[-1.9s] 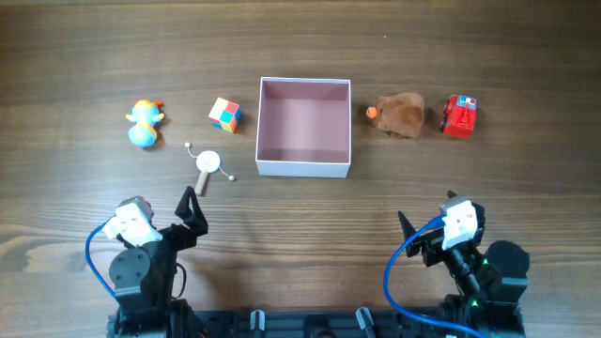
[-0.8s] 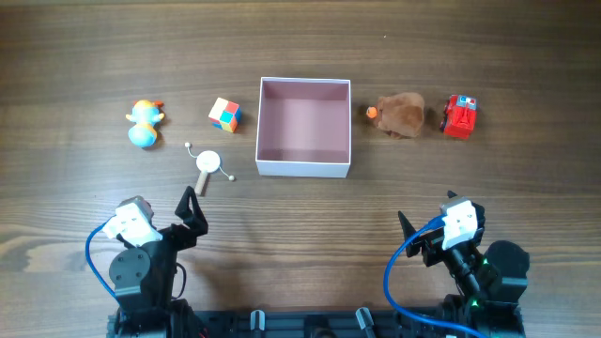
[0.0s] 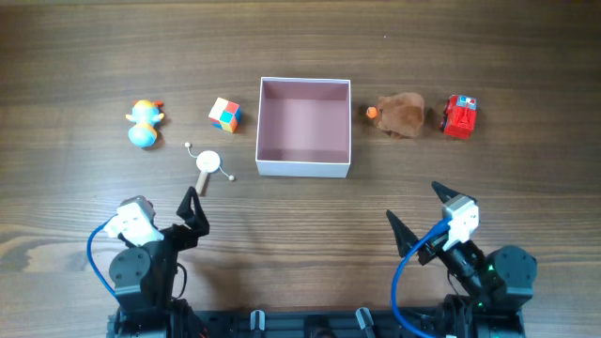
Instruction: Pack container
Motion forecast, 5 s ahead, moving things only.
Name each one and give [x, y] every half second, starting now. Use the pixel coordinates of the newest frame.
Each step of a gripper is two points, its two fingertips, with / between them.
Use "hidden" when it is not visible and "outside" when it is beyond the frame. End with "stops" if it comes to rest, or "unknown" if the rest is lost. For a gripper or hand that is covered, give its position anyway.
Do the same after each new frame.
brown plush animal: [398, 115] [398, 115] [398, 115] [398, 115] [398, 115] [392, 112] [362, 96] [331, 81] [310, 88] [296, 110] [288, 112]
robot's left gripper: [151, 202]/[192, 189] [139, 183]/[182, 164] [128, 132]/[175, 110] [133, 136]/[178, 114] stops
robot's right gripper: [388, 211]/[430, 185] [402, 196]/[446, 179] [422, 129]/[469, 128] [398, 88]/[445, 90] [385, 104]/[427, 110] [383, 117]/[419, 123] [396, 123]/[412, 126] [342, 80]/[361, 79] [290, 99]/[307, 102] [284, 113]/[299, 118] [269, 107]/[300, 115]

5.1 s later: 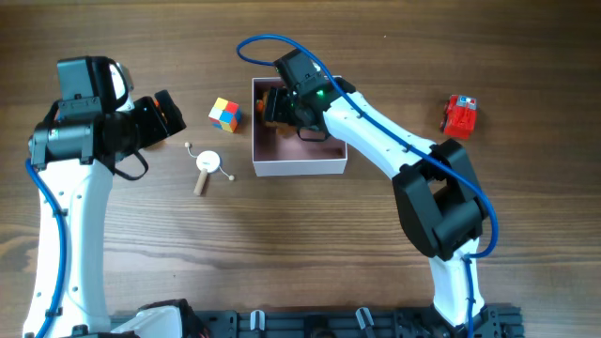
red toy truck: [459, 116] [459, 116] [459, 116] [459, 116] [459, 116] [459, 116] [459, 116] [445, 100] [382, 84] [322, 97] hidden
robot's right gripper: [269, 108]/[301, 115] [280, 118]/[310, 119] [282, 76]/[329, 69] [405, 62]/[444, 72] [456, 85]/[494, 100] [444, 121]/[474, 133] [450, 124]/[468, 130] [451, 111]/[470, 117] [353, 104]/[375, 103] [316, 118]/[336, 118] [319, 115]/[339, 115]

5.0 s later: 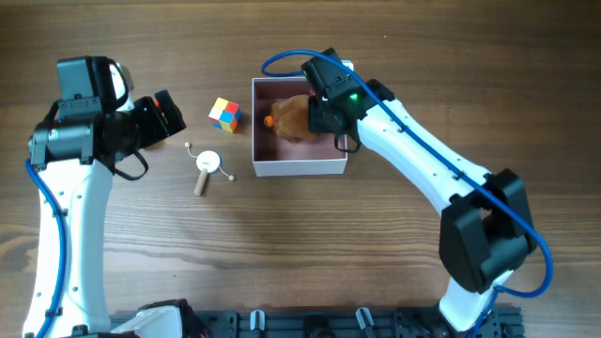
robot's left gripper: [133, 136]/[178, 114] [133, 136]/[178, 114] [133, 136]/[178, 114] [133, 136]/[178, 114] [136, 133]/[180, 110] [167, 131]/[216, 121] [184, 93]/[231, 98] [203, 105]/[240, 115] [214, 114]/[236, 121] [207, 108]/[228, 111] [254, 97]/[278, 97]
robot's right gripper: [319, 115]/[339, 115] [318, 116]/[349, 116] [315, 98]/[353, 96] [287, 107]/[329, 100] [443, 74]/[497, 94] [505, 96]/[556, 127] stops

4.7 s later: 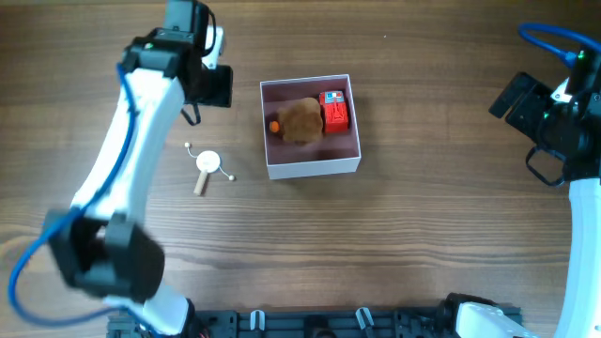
blue and orange toy duck: hidden hidden [145, 123] [145, 123] [145, 123] [145, 123] [145, 123] [146, 124] [148, 126] [150, 129] [209, 90]
robot's left gripper: [206, 90]/[229, 92] [293, 115]/[317, 115] [327, 147]/[348, 146] [324, 147]/[353, 145] [247, 105]/[288, 100] [105, 135]/[143, 117] [126, 142]/[158, 128] [135, 149]/[162, 138] [139, 149]/[162, 140] [151, 151]/[151, 151] [188, 102]/[189, 102]

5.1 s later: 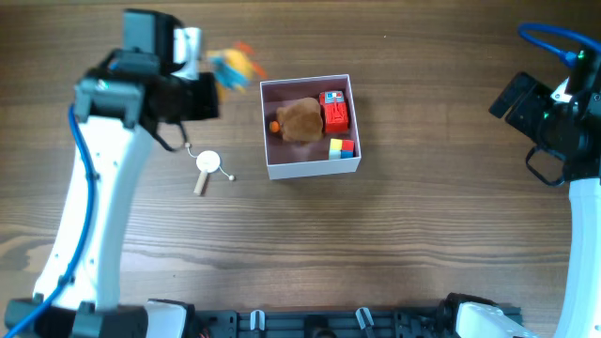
blue and orange toy duck: [224, 79] [291, 123] [300, 134] [290, 140] [286, 142] [285, 145] stops
robot's left gripper: [210, 99]/[211, 99] [282, 142]/[283, 142] [281, 154]/[286, 154] [262, 155]/[274, 154] [257, 153]/[282, 152] [267, 156]/[290, 155] [224, 143]/[261, 141] [170, 170]/[202, 162] [181, 175]/[208, 170] [186, 181]/[211, 179] [193, 186]/[211, 185]

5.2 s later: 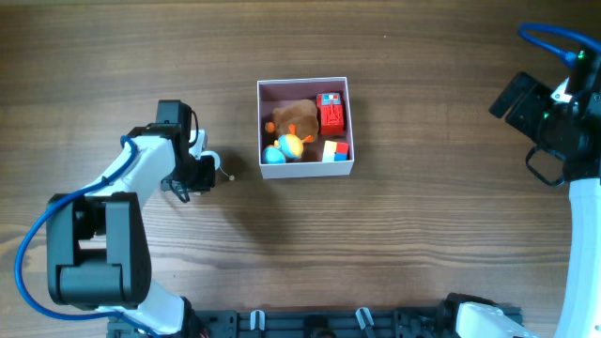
white rattle drum with wooden handle: [208, 168] [208, 172] [260, 109] [302, 118] [318, 129] [317, 137] [317, 146] stops
robot's left gripper: [198, 187]/[207, 186] [208, 197]/[210, 197] [254, 133]/[256, 133] [308, 131]/[310, 131] [307, 146]/[309, 147] [305, 156]/[307, 157] [301, 141]/[321, 146] [190, 102]/[248, 101] [72, 128]/[131, 97] stops
robot's right gripper: [504, 96]/[555, 127] [504, 96]/[555, 127] [503, 96]/[555, 127] [503, 96]/[555, 127] [503, 96]/[555, 127] [503, 96]/[555, 127] [503, 96]/[555, 127] [503, 96]/[555, 127] [503, 96]/[555, 127] [504, 96]/[555, 127] [495, 95]/[564, 108]

